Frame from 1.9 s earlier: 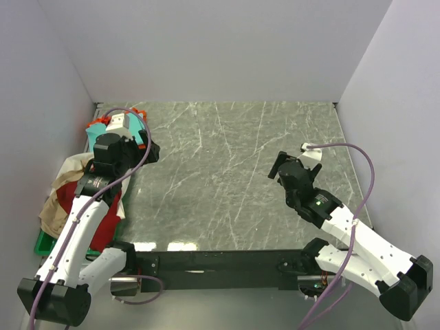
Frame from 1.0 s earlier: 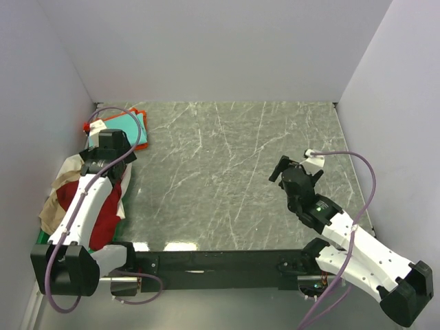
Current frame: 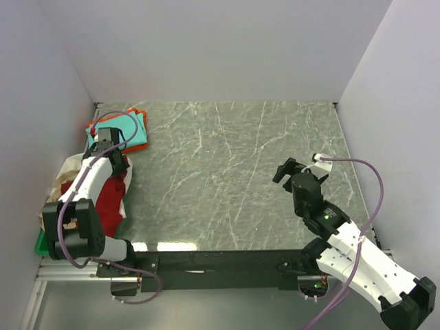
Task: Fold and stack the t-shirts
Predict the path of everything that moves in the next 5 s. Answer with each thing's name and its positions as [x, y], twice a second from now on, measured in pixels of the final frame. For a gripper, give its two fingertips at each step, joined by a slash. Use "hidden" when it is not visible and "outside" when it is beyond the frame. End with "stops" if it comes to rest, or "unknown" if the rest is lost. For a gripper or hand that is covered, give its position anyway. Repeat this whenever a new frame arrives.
dark red t-shirt: [100, 201] [131, 174] [192, 145] [205, 159] [210, 166] [210, 166] [210, 166] [210, 166] [210, 166] [210, 163] [213, 147]
left gripper: [124, 169]/[118, 169] [142, 129]/[140, 128] [177, 110]/[174, 106] [182, 141]/[173, 129] [180, 165]/[173, 148] [178, 176]/[174, 160] [179, 180]/[175, 166] [179, 181]/[176, 169] [182, 181]/[179, 173] [179, 173]/[178, 170] [174, 136]/[172, 133]
right gripper: [275, 181]/[301, 192] [275, 182]/[301, 192] [273, 182]/[298, 193] [269, 183]/[292, 194] [253, 180]/[270, 188] [238, 170]/[251, 175] [234, 163]/[246, 168] [233, 160]/[244, 165] [229, 156]/[238, 160] [238, 149]/[241, 151] [277, 115]/[280, 118]

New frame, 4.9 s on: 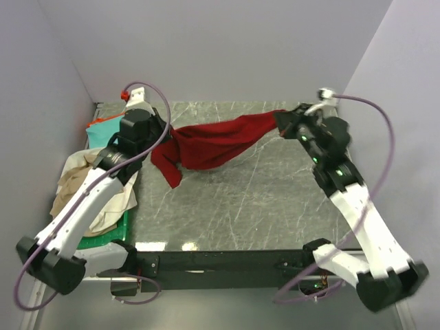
dark red t-shirt: [210, 144] [234, 166] [238, 180] [238, 188] [238, 188] [238, 186] [236, 173] [233, 155] [241, 164] [235, 187] [234, 189]
left gripper: [170, 136]/[168, 133] [198, 134]/[196, 132] [205, 155]/[203, 153] [208, 171]/[200, 169] [212, 171]/[200, 170] [212, 163]/[209, 161] [198, 132]/[195, 130] [157, 100]/[155, 98] [134, 82]/[132, 80] [166, 138]/[164, 135] [170, 152]/[168, 149]
right gripper: [274, 113]/[277, 117] [299, 124]/[301, 128] [302, 148]/[304, 151] [300, 164]/[302, 167] [299, 164]/[301, 167] [299, 163]/[301, 165] [310, 150]/[312, 153] [329, 136]/[332, 137] [326, 124]/[330, 124] [280, 143]/[294, 152] [278, 142]/[291, 150]

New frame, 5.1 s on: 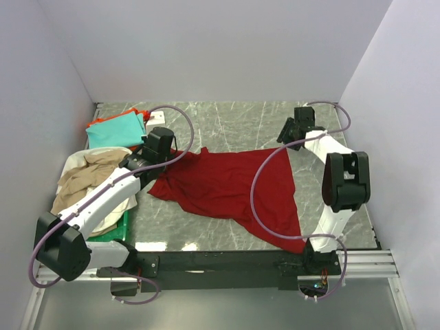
dark red t-shirt: [234, 190] [234, 190] [234, 190] [234, 190] [235, 188] [232, 176] [212, 148] [211, 152] [231, 167] [230, 104] [205, 134]
left gripper: [171, 155]/[169, 152] [171, 154]/[169, 151] [170, 153]/[168, 151] [169, 153]/[167, 151] [168, 149]/[166, 147] [151, 128]/[149, 124] [94, 89]/[91, 87] [82, 44]/[78, 41] [162, 46]/[161, 44] [114, 42]/[111, 39] [50, 49]/[45, 46]
right gripper: [278, 141]/[291, 148] [278, 143]/[290, 150] [278, 144]/[288, 150] [281, 146]/[285, 149] [283, 143]/[287, 146] [302, 128]/[305, 131] [353, 124]/[356, 125] [374, 107]/[378, 107] [337, 111]/[340, 113] [386, 101]/[390, 102] [414, 115]/[418, 116]

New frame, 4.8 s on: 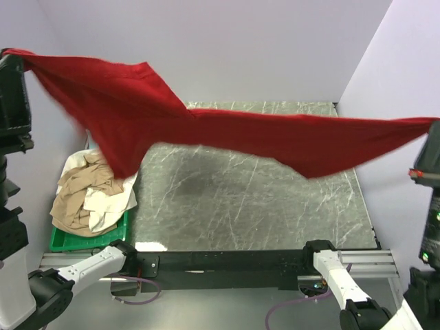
dark red t-shirt: [194, 120] [227, 161] [259, 185] [263, 190] [265, 190] [265, 190] [262, 188] [259, 186] [257, 185] [256, 184] [251, 181]
left gripper: [15, 56]/[10, 54] [121, 34]/[118, 31] [203, 91]/[194, 76] [207, 112]/[196, 96] [217, 146]/[208, 129] [216, 162]/[209, 144] [208, 155]/[201, 138] [201, 146]/[195, 129] [201, 150]/[196, 133] [203, 157]/[199, 140] [200, 152]/[197, 135]
right gripper: [434, 122]/[439, 122] [373, 100]/[376, 102] [324, 107]/[332, 114] [310, 123]/[324, 133] [300, 150]/[315, 161] [289, 166]/[305, 176] [274, 167]/[292, 176] [264, 167]/[282, 174] [258, 167]/[276, 174] [252, 168]/[272, 173] [247, 164]/[267, 169]

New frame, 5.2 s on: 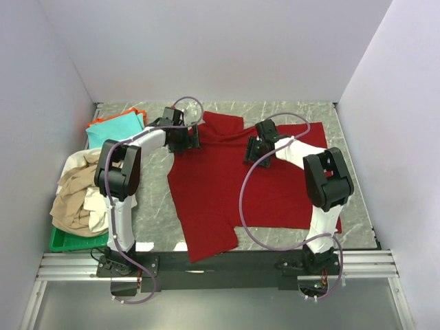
dark red t-shirt: [249, 180] [246, 178] [246, 178] [246, 178] [245, 177] [244, 173] [243, 170] [243, 166] stops
left gripper: [199, 148]/[196, 131] [197, 145]/[194, 128] [195, 163]/[192, 145] [198, 162]/[195, 145] [199, 157]/[196, 140] [197, 150]/[194, 133] [197, 144]/[194, 127] [197, 139]/[194, 122] [192, 146]/[189, 128] [191, 192]/[191, 174] [184, 216]/[182, 199]
right gripper: [245, 162]/[265, 167] [242, 155]/[263, 162] [259, 162]/[280, 170] [273, 168]/[293, 177] [276, 166]/[295, 174] [274, 162]/[294, 170] [273, 159]/[293, 166] [273, 154]/[292, 161] [275, 146]/[294, 152] [284, 149]/[303, 156] [287, 155]/[307, 164]

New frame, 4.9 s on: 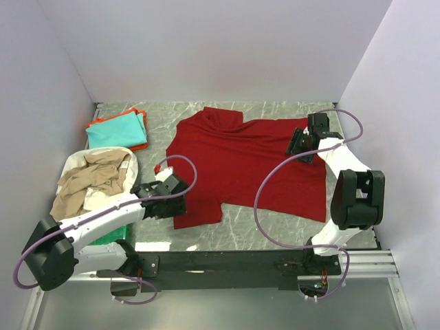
left gripper: [184, 214]/[182, 198] [181, 222]/[178, 208] [181, 223]/[177, 216] [180, 222]/[178, 219] [185, 215]/[183, 212] [188, 203]/[186, 201] [188, 200]/[186, 197] [183, 197]/[181, 194] [184, 193]/[182, 191] stops
right gripper: [287, 155]/[307, 163] [287, 159]/[307, 168] [287, 159]/[307, 168] [287, 160]/[307, 169] [290, 168]/[309, 178] [293, 180]/[314, 191] [289, 186]/[308, 196] [288, 176]/[306, 186] [298, 172]/[316, 184] [307, 186]/[323, 199] [314, 192]/[328, 205]

